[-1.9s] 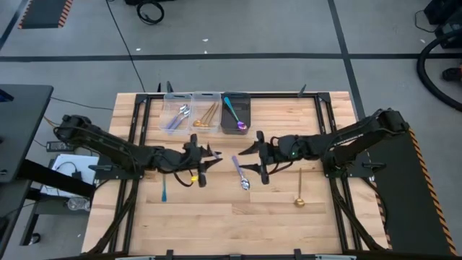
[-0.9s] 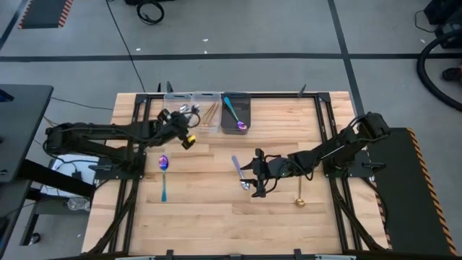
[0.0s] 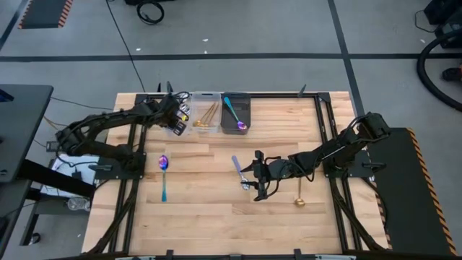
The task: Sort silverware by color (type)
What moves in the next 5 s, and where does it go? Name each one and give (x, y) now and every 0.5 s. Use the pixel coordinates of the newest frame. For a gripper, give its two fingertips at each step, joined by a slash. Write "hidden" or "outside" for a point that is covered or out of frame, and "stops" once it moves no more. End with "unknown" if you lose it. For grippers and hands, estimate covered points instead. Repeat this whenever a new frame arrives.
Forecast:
robot's left gripper: (172, 120)/(175, 122) (170, 124)/(173, 126) (168, 123)/(171, 125) (168, 128)/(171, 130) (168, 124)/(173, 128) (176, 114)/(181, 119) (188, 135)/(192, 142) (188, 158)/(192, 164) (190, 161)/(194, 168) stops
robot's right gripper: (241, 183)/(240, 172) (240, 182)/(240, 171) (240, 182)/(240, 171) (240, 182)/(239, 171) (240, 182)/(239, 171) (240, 182)/(239, 171) (240, 182)/(241, 172) (242, 178)/(243, 169) (239, 176)/(241, 168) (240, 179)/(244, 171) (246, 184)/(249, 177)

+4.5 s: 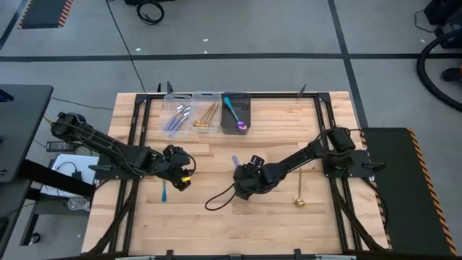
silver spoon with lavender handle: (240, 173) (240, 176) (240, 179) (240, 181) (240, 181) (239, 181) (235, 179) (231, 177) stops
robot's left gripper: (190, 163)/(193, 171) (190, 164)/(193, 171) (190, 165)/(193, 172) (190, 165)/(193, 172) (205, 170)/(206, 178) (209, 171)/(210, 181) (214, 173)/(214, 183) (209, 169)/(209, 180) (206, 166)/(207, 177) (212, 166)/(213, 177) (217, 168)/(218, 179)
robot's right gripper: (240, 179)/(244, 171) (246, 184)/(249, 177) (249, 185)/(249, 184) (247, 184)/(247, 184) (247, 184)/(247, 184) (245, 183)/(245, 183) (239, 186)/(239, 186) (239, 180)/(239, 180) (234, 178)/(234, 178) stops

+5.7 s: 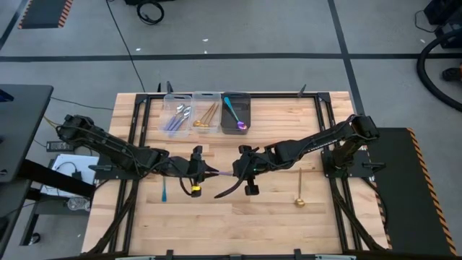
silver spoon with lavender handle: (229, 173) (226, 171) (223, 167) (223, 164) (219, 156) (205, 135) (186, 115) (170, 115) (175, 117) stops
robot's left gripper: (218, 171)/(218, 173) (218, 170)/(218, 172) (214, 167)/(214, 169) (213, 165)/(214, 167) (210, 159)/(211, 161) (201, 139)/(202, 140) (182, 121)/(184, 122) (167, 117)/(169, 118) (174, 115)/(176, 116) (173, 119)/(174, 120) (173, 121)/(176, 122)
robot's right gripper: (234, 177)/(234, 177) (233, 176)/(233, 171) (239, 167)/(240, 159) (240, 174)/(241, 166) (244, 173)/(245, 166) (244, 176)/(246, 169) (245, 177)/(247, 169) (245, 179)/(247, 172) (245, 182)/(246, 175) stops

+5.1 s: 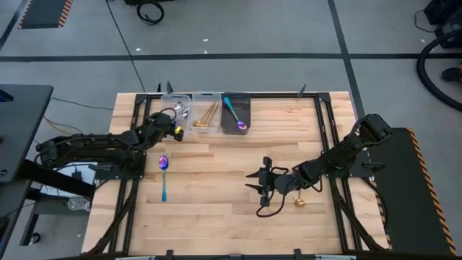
robot's left gripper: (173, 121)/(176, 122) (176, 112)/(182, 116) (196, 130)/(198, 137) (197, 162)/(197, 169) (194, 166)/(195, 172) (190, 169)/(194, 174) (173, 172)/(178, 176) (162, 178)/(168, 181) (159, 176)/(165, 179) stops

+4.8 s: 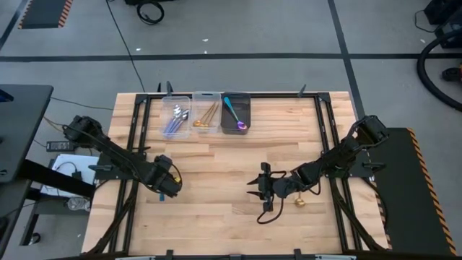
iridescent spoon with teal handle: (163, 177) (162, 177) (172, 176) (180, 176) (188, 174) (193, 172) (200, 173) (206, 171) (210, 162) (217, 163) (220, 148)
robot's left gripper: (161, 175)/(166, 178) (162, 176)/(165, 178) (169, 176)/(170, 177) (183, 176)/(183, 176) (189, 175)/(189, 175) (194, 173)/(194, 174) (200, 174)/(200, 175) (208, 170)/(208, 171) (212, 162)/(212, 162) (218, 164)/(218, 164) (225, 163)/(225, 164)
robot's right gripper: (247, 192)/(247, 185) (247, 193)/(247, 186) (247, 193)/(247, 186) (246, 190)/(246, 182) (240, 186)/(241, 179) (236, 175)/(237, 169) (235, 175)/(236, 169) (233, 172)/(235, 167) (229, 168)/(230, 163) (224, 155)/(225, 150) (225, 147)/(226, 141)

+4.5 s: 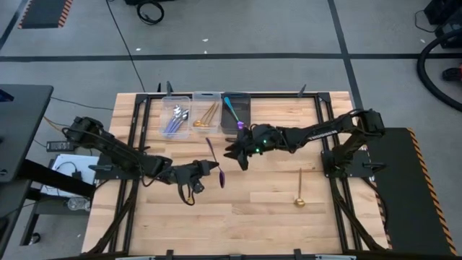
iridescent spoon with teal handle: (217, 163) (220, 148) (223, 133) (225, 120) (230, 115) (234, 111) stops
robot's left gripper: (218, 164)/(218, 164) (225, 163)/(225, 164) (228, 138)/(228, 138) (227, 120)/(227, 121) (235, 111)/(235, 111) (238, 108)/(238, 108) (238, 109)/(237, 109) (236, 111)/(235, 112) (239, 109)/(236, 111) (241, 103)/(238, 107) (241, 111)/(240, 116)
robot's right gripper: (224, 155)/(225, 150) (225, 147)/(226, 141) (242, 134)/(244, 128) (250, 133)/(252, 126) (254, 139)/(256, 132) (255, 137)/(257, 130) (254, 137)/(257, 130) (254, 139)/(257, 132) (255, 140)/(257, 133) (256, 140)/(258, 133) (262, 141)/(266, 135)

